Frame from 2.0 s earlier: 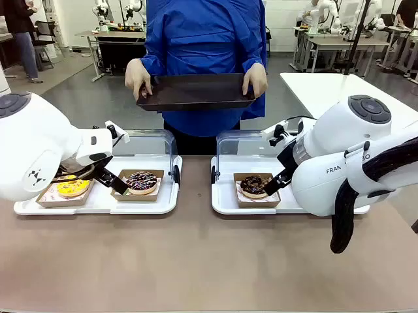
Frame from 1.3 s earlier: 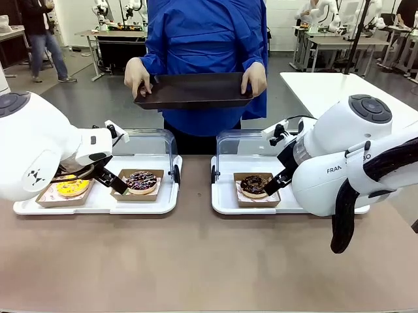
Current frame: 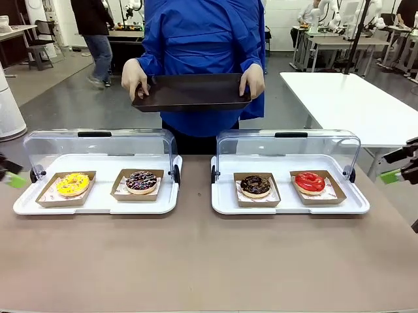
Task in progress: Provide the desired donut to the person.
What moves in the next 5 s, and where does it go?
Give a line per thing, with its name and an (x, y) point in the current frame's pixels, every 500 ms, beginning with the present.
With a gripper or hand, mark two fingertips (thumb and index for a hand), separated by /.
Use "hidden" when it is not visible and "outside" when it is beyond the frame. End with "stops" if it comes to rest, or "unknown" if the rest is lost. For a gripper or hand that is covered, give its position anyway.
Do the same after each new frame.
black serving tray with handles: (192, 93) (189, 93) (190, 93) (207, 89) (222, 92) (225, 93) (218, 92) (218, 91) (223, 90) stops
hand on the left: (148, 95)/(133, 100) (144, 94)/(129, 100) (145, 93)/(130, 97) (154, 79)/(146, 103) (149, 108)/(139, 124) (147, 116)/(137, 128) (147, 117)/(137, 128) (146, 118)/(137, 128) (148, 119)/(137, 128) (151, 120)/(137, 128) (151, 121)/(137, 128)
hand on the right: (241, 95)/(253, 98) (239, 90)/(250, 98) (238, 85)/(250, 98) (260, 86)/(268, 94) (273, 88)/(280, 96) (275, 89)/(283, 96) (270, 89)/(278, 96) (269, 86)/(277, 93) (273, 83)/(281, 90) stops
robot's left gripper: (26, 186)/(23, 173) outside outside outside outside outside outside/(3, 145) (88, 210)/(95, 182) (105, 206)/(108, 180) (109, 207)/(112, 182) (121, 201)/(122, 190)
robot's right gripper: (385, 161)/(381, 179) (386, 143)/(382, 160) (393, 130)/(388, 146) stops

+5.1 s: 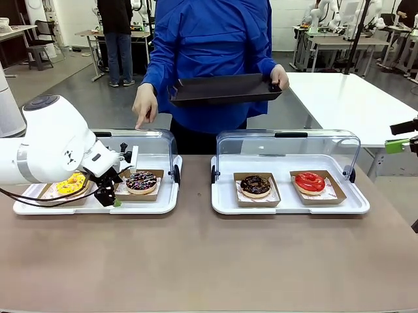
chocolate donut with colorful sprinkles in cardboard box: (138, 185) (138, 185) (137, 185) (131, 175) (100, 148) (34, 129) (24, 133) (32, 137) (59, 136) (116, 126) (155, 114)
black serving tray with handles: (224, 90) (224, 90) (222, 90) (219, 90) (211, 91) (200, 95) (196, 100) (199, 119) (198, 125) stops
hand on the left: (151, 121)/(137, 128) (151, 122)/(137, 128) (150, 123)/(137, 128) (150, 122)/(137, 128) (152, 100)/(144, 104) (154, 89)/(142, 97) (147, 92)/(134, 101) (141, 109)/(135, 119) (139, 112)/(133, 123) stops
hand on the right: (274, 83)/(281, 89) (273, 83)/(281, 89) (271, 83)/(279, 89) (269, 82)/(277, 89) (262, 84)/(269, 92) (252, 86)/(259, 99) (248, 87)/(256, 104) (258, 112)/(269, 118) (259, 119)/(271, 122) stops
robot's left gripper: (120, 199)/(121, 192) (119, 200)/(120, 199) (119, 201)/(119, 201) (111, 195)/(112, 195) (81, 163)/(81, 163) outside outside outside (17, 157)/(17, 157) (92, 149)/(92, 149) (138, 119)/(138, 119)

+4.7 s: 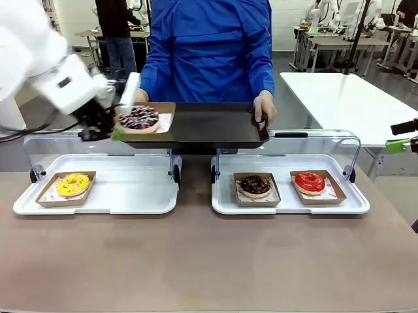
chocolate donut with colorful sprinkles in cardboard box: (143, 121) (162, 110) (169, 113) (171, 109) (175, 104) (180, 99) (179, 99) (179, 100) (178, 100) (180, 100) (182, 99)
black serving tray with handles: (197, 125) (197, 125) (197, 125) (200, 117) (202, 110) (203, 105) (202, 105) (201, 105) (201, 105) (202, 105) (205, 104)
hand on the left: (138, 112)/(132, 123) (138, 112)/(132, 123) (138, 112)/(132, 123) (145, 103)/(139, 115) (152, 98)/(145, 108) (156, 96)/(149, 105) (156, 95)/(145, 104) (155, 95)/(143, 104) (155, 95)/(143, 104) (156, 96)/(144, 105) (129, 104)/(113, 115)
hand on the right: (258, 121)/(270, 123) (258, 121)/(270, 123) (258, 121)/(270, 123) (257, 113)/(268, 117) (255, 106)/(266, 113) (252, 100)/(262, 110) (252, 100)/(261, 111) (253, 102)/(260, 111) (252, 104)/(260, 111) (254, 105)/(262, 111) (257, 105)/(264, 111)
robot's left gripper: (117, 138)/(117, 138) (145, 114)/(145, 113) (149, 126)/(152, 118) (148, 126)/(152, 114) (142, 132)/(147, 114) (140, 132)/(146, 113) (130, 141)/(138, 123) (57, 171)/(64, 147) (7, 156)/(3, 136) outside outside

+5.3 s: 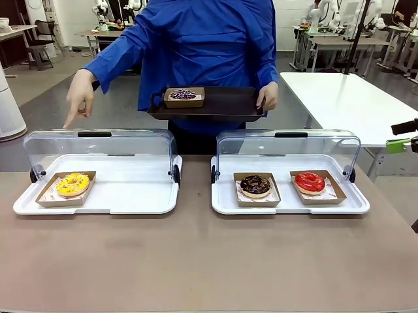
chocolate donut with colorful sprinkles in cardboard box: (184, 98) (189, 99) (185, 98) (175, 97) (174, 97) stops
yellow frosted donut in cardboard box: (68, 188) (68, 188) (68, 188) (68, 188) (68, 188) (68, 188) (68, 188) (68, 188) (67, 188) (64, 185) (56, 183)
black serving tray with handles: (208, 103) (212, 104) (208, 102) (199, 102) (197, 102) stops
hand on the right: (258, 105)/(266, 110) (263, 105)/(269, 110) (259, 102)/(266, 107) (248, 102)/(256, 107) (247, 101)/(255, 106) stops
robot's left gripper: outside outside (0, 164)/outside (26, 186)/(25, 162) (22, 206)/(30, 184) (30, 202)/(36, 181) (39, 203)/(45, 183) (42, 204)/(46, 191) (41, 206)/(45, 197) (44, 202)/(44, 201) (35, 198)/(35, 198)

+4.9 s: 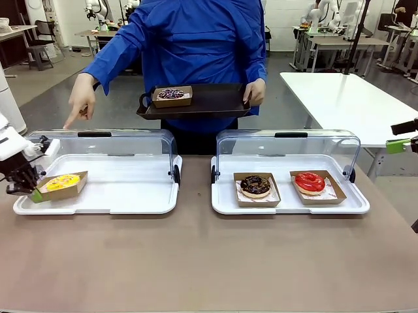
chocolate donut with colorful sprinkles in cardboard box: (172, 96) (171, 97) (171, 97) (169, 100) (166, 107) (163, 113) stops
yellow frosted donut in cardboard box: (60, 186) (35, 167) (6, 145) (4, 149) (7, 147) (10, 145) (30, 128) (129, 113) (201, 107) (216, 112) (217, 115)
black serving tray with handles: (195, 101) (194, 101) (194, 102) (192, 105) (191, 112) (190, 120) stops
hand on the left: (89, 119)/(64, 128) (92, 116)/(70, 125) (109, 104)/(102, 111) (140, 93)/(133, 104) (136, 99)/(128, 110) (131, 106)/(124, 115) (129, 109)/(122, 117) stops
hand on the right: (244, 101)/(252, 106) (244, 101)/(252, 106) (244, 101)/(252, 107) (243, 104)/(251, 109) (247, 109)/(256, 115) (252, 114)/(261, 120) stops
robot's left gripper: (40, 199)/(40, 199) (7, 184)/(7, 184) outside outside outside outside outside (104, 119)/(104, 119) (187, 119)/(187, 119) (205, 121)/(205, 121) (205, 131)/(208, 111)

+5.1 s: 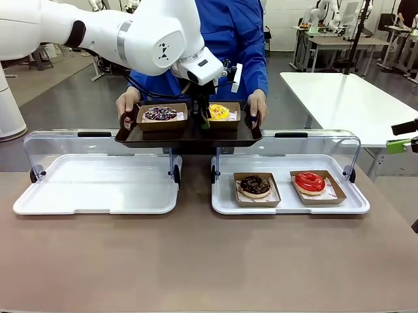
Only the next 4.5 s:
chocolate donut with colorful sprinkles in cardboard box: (162, 116) (163, 110) (164, 105) (199, 98) (263, 94) (327, 108) (350, 118) (359, 123) stops
yellow frosted donut in cardboard box: (217, 115) (217, 109) (217, 103) (242, 94) (284, 84) (321, 94) (335, 103) (341, 110) stops
black serving tray with handles: (190, 123) (190, 117) (190, 111) (224, 102) (283, 94) (331, 104) (349, 114) (355, 119) stops
hand on the left: (129, 110)/(121, 117) (130, 104)/(122, 112) (132, 98)/(124, 107) (171, 98)/(169, 106) (246, 102)/(249, 108) (330, 116)/(326, 123) (358, 127)/(353, 132) (364, 132)/(359, 137) (292, 139)/(289, 149) (282, 146)/(278, 156)
hand on the right: (253, 116)/(263, 122) (251, 109)/(260, 115) (250, 102)/(258, 108) (268, 90)/(277, 94) (300, 78)/(309, 78) (315, 85)/(323, 84) (319, 92)/(327, 91) (323, 96)/(329, 95) outside (276, 122)/(280, 125)
robot's left gripper: (206, 130)/(209, 113) (201, 131)/(204, 113) (203, 128)/(206, 106) (206, 150)/(209, 126) (182, 131)/(183, 106) (29, 101)/(31, 79) outside outside outside outside

